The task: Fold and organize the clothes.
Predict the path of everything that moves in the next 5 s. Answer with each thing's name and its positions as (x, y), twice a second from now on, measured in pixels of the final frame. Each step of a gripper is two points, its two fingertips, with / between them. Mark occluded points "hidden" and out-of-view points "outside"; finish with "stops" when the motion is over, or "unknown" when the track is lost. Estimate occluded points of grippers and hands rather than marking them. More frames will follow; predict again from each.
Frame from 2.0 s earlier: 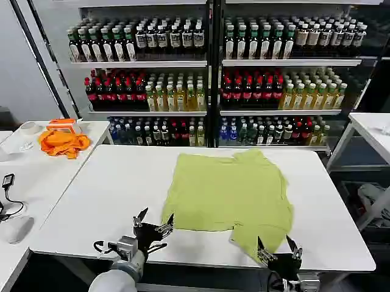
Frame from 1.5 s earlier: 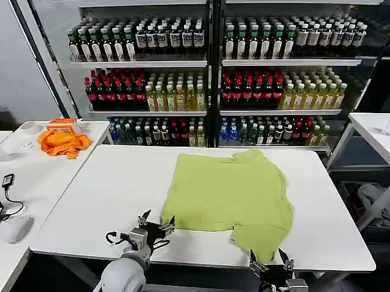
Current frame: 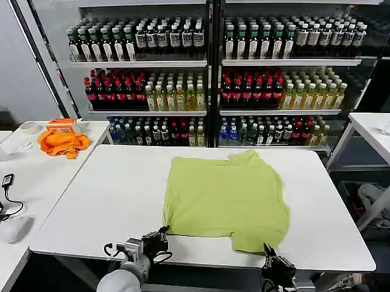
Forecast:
light green T-shirt: (227, 200) (223, 200) (222, 195) (222, 190) (222, 188) (222, 187) (222, 188) (223, 188) (224, 188) (225, 190) (222, 199)
robot's left gripper: (168, 225)/(168, 226) (161, 217)/(162, 217) (164, 210)/(165, 210) (170, 199)/(170, 199) (172, 191)/(173, 191) (162, 190)/(180, 191) (157, 195)/(175, 195) (163, 198)/(164, 198) (166, 200)/(166, 200) (168, 204)/(168, 204) (165, 212)/(165, 212)
robot's right gripper: (267, 243)/(267, 243) (271, 230)/(271, 230) (269, 209)/(269, 209) (265, 192)/(265, 192) (258, 190)/(258, 190) (247, 196)/(266, 191) (255, 202)/(276, 198) (274, 217)/(274, 217) (274, 220)/(274, 220) (274, 222)/(274, 222) (274, 231)/(274, 231)

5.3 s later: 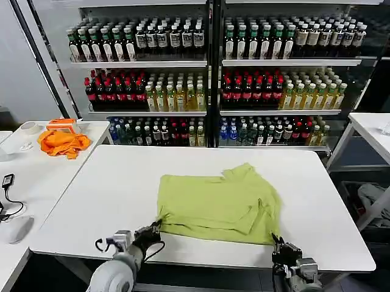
light green T-shirt: (221, 206) (215, 214) (214, 215) (214, 215) (214, 215) (214, 215) (214, 215) (213, 216) (213, 215) (212, 217) (211, 219)
robot's left gripper: (161, 222)/(161, 222) (136, 232)/(157, 231) (126, 210)/(147, 210) (139, 186)/(157, 187) (152, 181)/(169, 182) (162, 183)/(162, 183) (162, 186)/(162, 186) (162, 188)/(162, 188) (159, 185)/(159, 185) (156, 184)/(156, 184) (157, 190)/(157, 190)
robot's right gripper: (263, 242)/(284, 238) (268, 236)/(291, 232) (261, 205)/(282, 202) (247, 178)/(265, 177) (237, 174)/(254, 173) (244, 175)/(244, 175) (241, 177)/(241, 177) (242, 176)/(242, 176) (248, 171)/(248, 171) (253, 182)/(253, 182) (244, 190)/(264, 191)

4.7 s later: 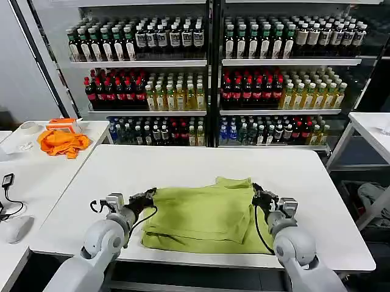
light green T-shirt: (211, 218) (211, 219) (211, 219) (211, 219) (211, 218) (211, 218) (210, 223) (210, 227) stops
robot's left gripper: (155, 188)/(155, 188) (157, 191)/(158, 191) (159, 190)/(159, 190) (159, 191)/(160, 191) (159, 191)/(159, 191) (157, 191)/(158, 191) (156, 194)/(156, 194) (151, 204)/(159, 205) (140, 205)/(159, 207) (139, 215)/(159, 213) (155, 219)/(156, 219)
robot's right gripper: (254, 188)/(254, 188) (244, 184)/(263, 185) (242, 177)/(260, 180) (249, 180)/(249, 180) (249, 179)/(249, 179) (255, 178)/(255, 178) (257, 194)/(257, 194) (249, 213)/(269, 214) (250, 219)/(271, 219) (250, 226)/(272, 227) (251, 227)/(273, 228)

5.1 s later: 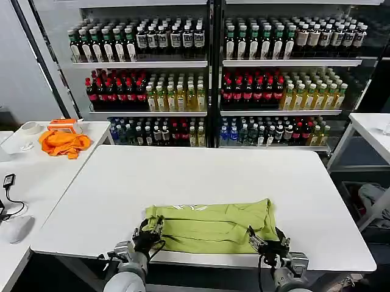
light green T-shirt: (211, 228) (210, 227) (194, 224) (174, 219) (170, 215) (181, 217) (186, 219) (186, 219) (186, 219) (186, 219) (175, 216)
robot's left gripper: (155, 220)/(156, 220) (154, 219)/(154, 219) (143, 213)/(143, 213) (101, 194)/(102, 194) (131, 182)/(131, 181) (173, 194)/(185, 183) (191, 199)/(206, 192) (165, 200)/(182, 195) (151, 214)/(168, 209) (154, 219)/(170, 213) (166, 213)/(167, 212)

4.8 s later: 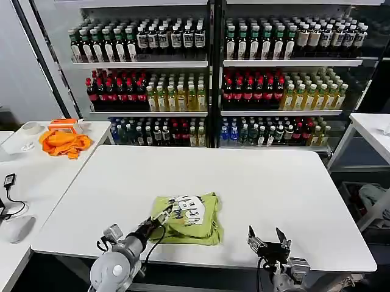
light green T-shirt: (186, 219) (159, 210) (132, 202) (104, 193) (114, 195) (139, 195) (168, 194) (172, 196) (177, 199) (180, 200) (181, 200)
robot's left gripper: (163, 213)/(168, 211) (172, 214)/(172, 214) (164, 204)/(165, 203) (102, 177)/(102, 177) (107, 187)/(108, 187) (157, 190)/(159, 191) (188, 178)/(206, 186) (157, 162)/(176, 159) (113, 173)/(131, 165) (102, 181)/(121, 172) (101, 185)/(119, 175)
robot's right gripper: (251, 227)/(273, 229) (252, 227)/(275, 229) (251, 226)/(274, 227) (247, 219)/(269, 220) (248, 218)/(270, 219) (248, 219)/(271, 220) (240, 215)/(262, 216) (216, 196)/(235, 198) (199, 190)/(216, 194) (206, 195)/(206, 195) (214, 189)/(214, 189)

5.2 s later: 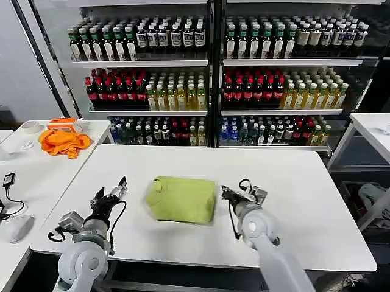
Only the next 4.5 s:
light green T-shirt: (182, 200) (182, 200) (182, 200) (182, 200) (187, 198) (197, 196) (226, 191) (235, 190) stops
robot's left gripper: (104, 186)/(122, 177) (109, 187)/(127, 178) (106, 190)/(124, 181) (108, 191)/(126, 182) (110, 191)/(127, 182) (109, 194)/(126, 185) (112, 194)/(130, 185) (116, 195)/(133, 186) (123, 192)/(142, 186) (130, 189)/(153, 188)
robot's right gripper: (221, 187)/(221, 187) (219, 189)/(236, 194) (203, 194)/(219, 199) (203, 198)/(203, 198) (206, 195)/(206, 195) (215, 191)/(215, 191) (250, 183)/(250, 183) (254, 181)/(272, 183) (265, 177)/(285, 175) (272, 191)/(295, 189)

